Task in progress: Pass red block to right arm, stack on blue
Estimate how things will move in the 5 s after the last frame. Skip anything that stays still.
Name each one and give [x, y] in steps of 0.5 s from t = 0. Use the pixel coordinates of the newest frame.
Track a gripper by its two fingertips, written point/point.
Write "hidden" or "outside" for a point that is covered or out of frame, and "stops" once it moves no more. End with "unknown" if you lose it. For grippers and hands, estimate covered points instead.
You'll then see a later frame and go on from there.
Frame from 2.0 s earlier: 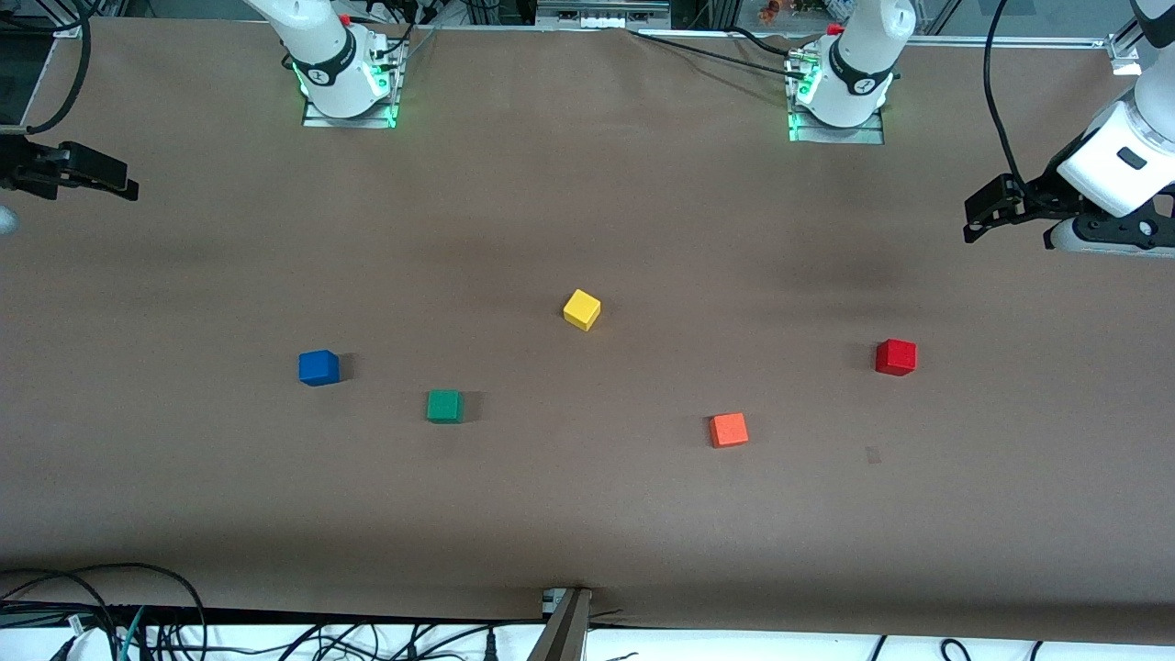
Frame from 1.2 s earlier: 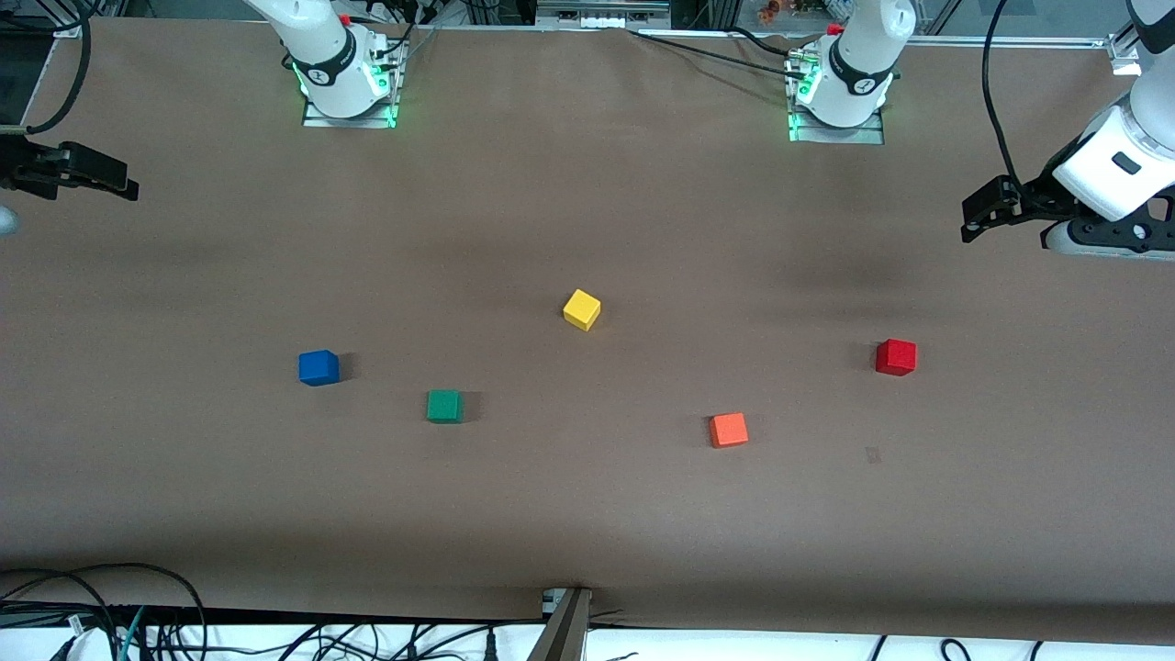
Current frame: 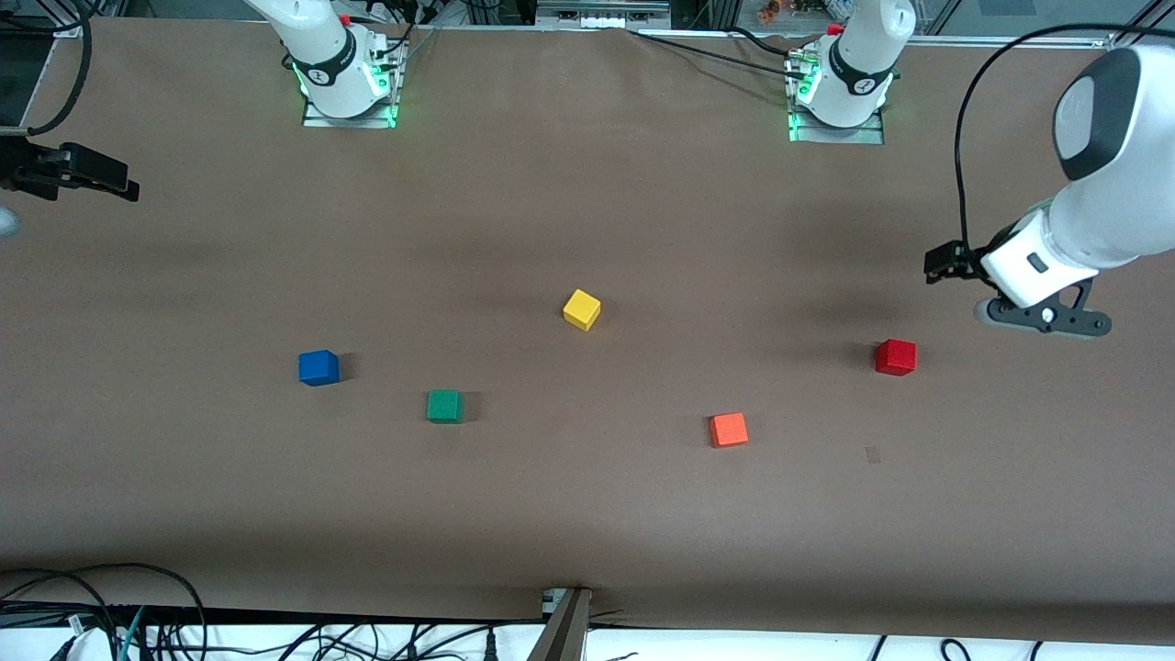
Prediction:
red block: [896, 358] [896, 358] [896, 358] [896, 358] [896, 358] [894, 359] [891, 373] [881, 384] [783, 370] [686, 356] [607, 331]
robot's left gripper: [931, 278]/[997, 288] [919, 328]/[980, 338] [889, 348]/[942, 362] [896, 356]/[946, 374] [880, 352]/[928, 366] [874, 349]/[917, 362] [889, 361]/[917, 370] [870, 374]/[898, 391] [773, 363]/[792, 390] [673, 339]/[684, 372] [594, 311]/[597, 348]
robot's right gripper: [60, 194]/[134, 194] [60, 194]/[134, 194] [60, 196]/[134, 196] [62, 204]/[136, 204] [74, 212]/[146, 212] [77, 214]/[149, 214] [83, 219]/[154, 218] [92, 221]/[163, 220] [182, 244]/[237, 236] [293, 274]/[326, 268] [368, 301]/[378, 297]

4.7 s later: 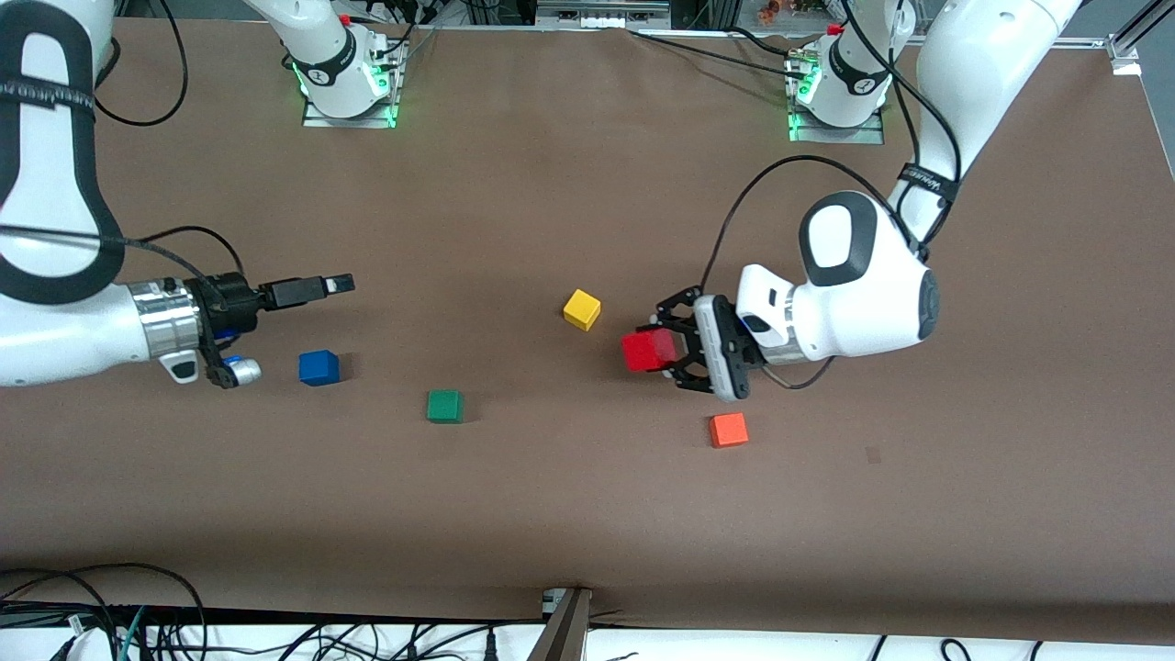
red block: [648, 351] [581, 319] [523, 295] [509, 311] [496, 321] [491, 324] [479, 316] [473, 313] [470, 313] [468, 314] [444, 325]
robot's left gripper: [639, 330]/[648, 365] [570, 299]/[569, 334] [520, 278]/[515, 313] [502, 291]/[500, 327] [492, 306]/[492, 341] [486, 310]/[486, 345] [474, 300]/[474, 336] [470, 298]/[470, 334] [467, 297]/[467, 333] [472, 288]/[475, 347] [494, 310]/[502, 373]
robot's right gripper: [329, 285]/[353, 280] [386, 310]/[388, 307] [452, 328]/[438, 325] [484, 324]/[470, 322] [488, 321]/[474, 319] [493, 327]/[477, 325] [496, 335]/[483, 332] [497, 326]/[485, 322] [492, 323]/[481, 320] [489, 324]/[478, 320] [468, 331]/[460, 326]

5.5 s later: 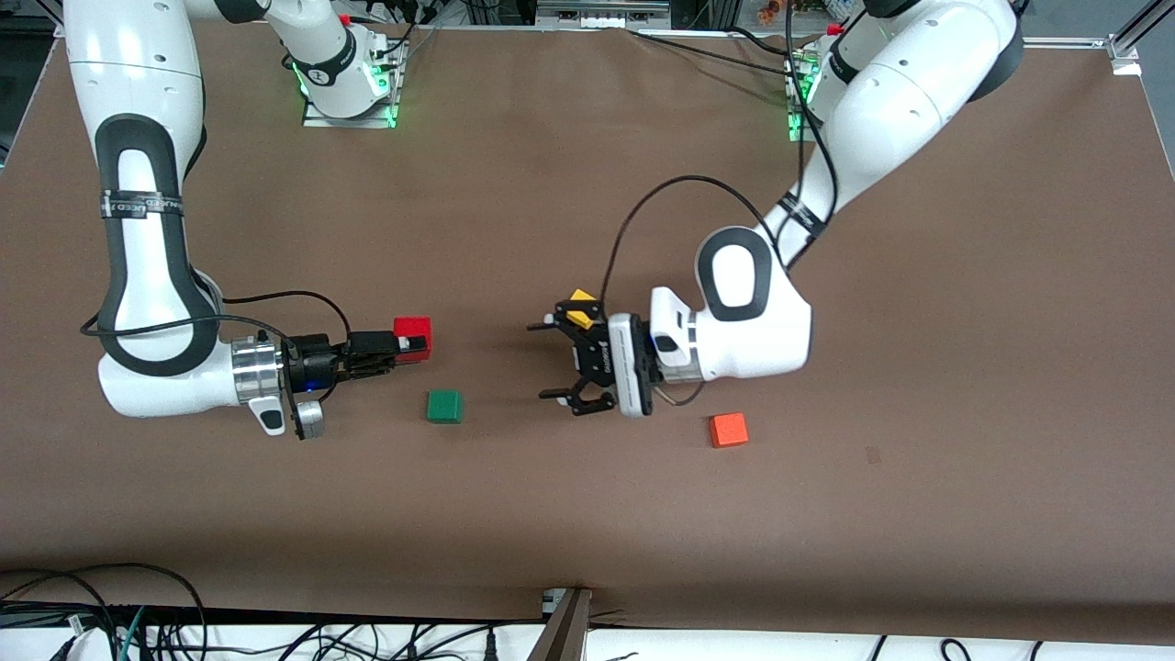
red block: [411, 338] [367, 343] [324, 348] [290, 353] [292, 357] [297, 357] [301, 356] stops
robot's left gripper: [528, 329]/[539, 391] [618, 355]/[630, 410] [696, 353]/[723, 394] [831, 325]/[889, 347] [977, 311]/[1054, 314] [999, 270]/[1076, 268] [993, 261]/[1071, 259] [999, 270]/[1076, 267] [1022, 267]/[1095, 263] [1019, 261]/[1093, 263] [1010, 265]/[1083, 269]
robot's right gripper: [424, 353]/[429, 342] [368, 371]/[385, 358] [322, 373]/[347, 362] [278, 368]/[309, 360] [281, 372]/[312, 368] [285, 371]/[316, 368] [288, 370]/[318, 367] stops

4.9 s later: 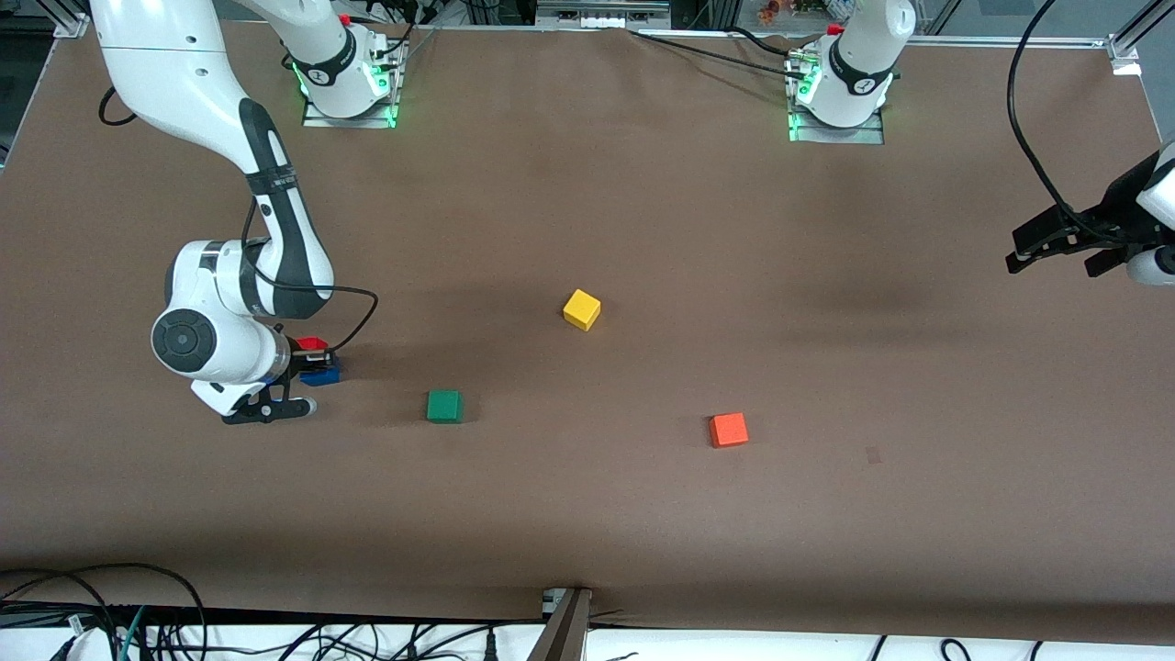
robot's left gripper: [1012, 265]/[1085, 268] [999, 270]/[1070, 273] [994, 265]/[1065, 269] [991, 265]/[1062, 269] stops
robot's right gripper: [295, 369]/[325, 366] [295, 369]/[325, 366] [294, 369]/[324, 366] [292, 370]/[323, 367] [291, 374]/[322, 371] [289, 375]/[323, 372] [275, 381]/[327, 376] [234, 366]/[293, 361] [180, 319]/[246, 313] [129, 272]/[197, 268] [100, 210]/[172, 208]

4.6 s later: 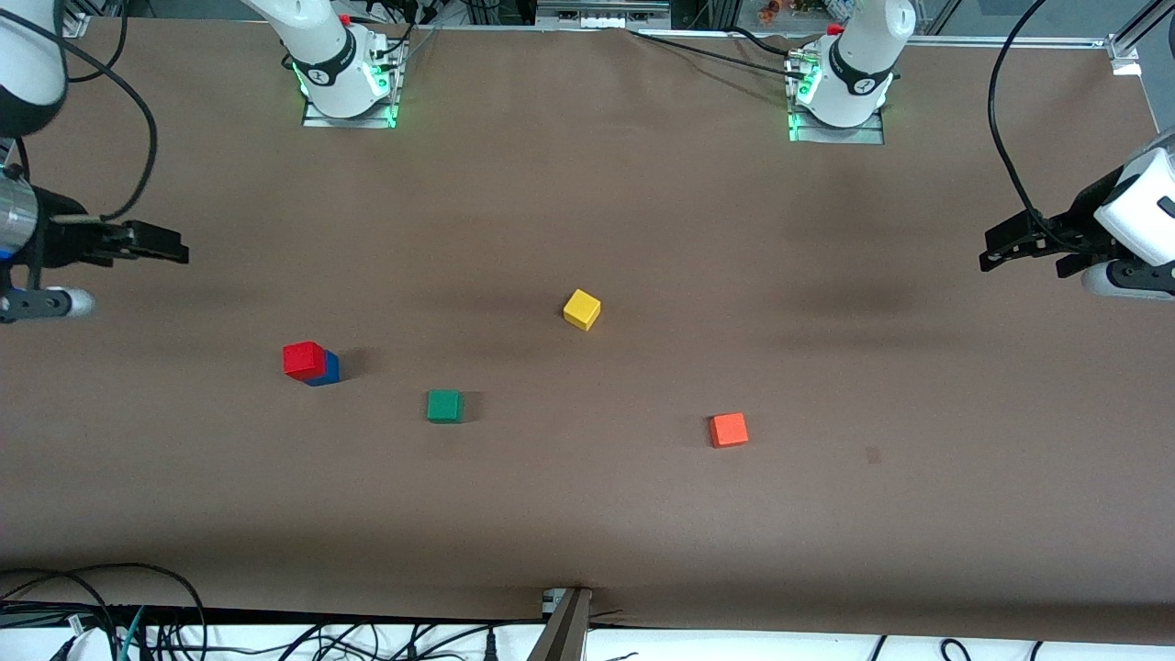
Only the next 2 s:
robot's right gripper: [115, 260]/[184, 257] [92, 196]/[165, 194] [68, 164]/[144, 163] stops

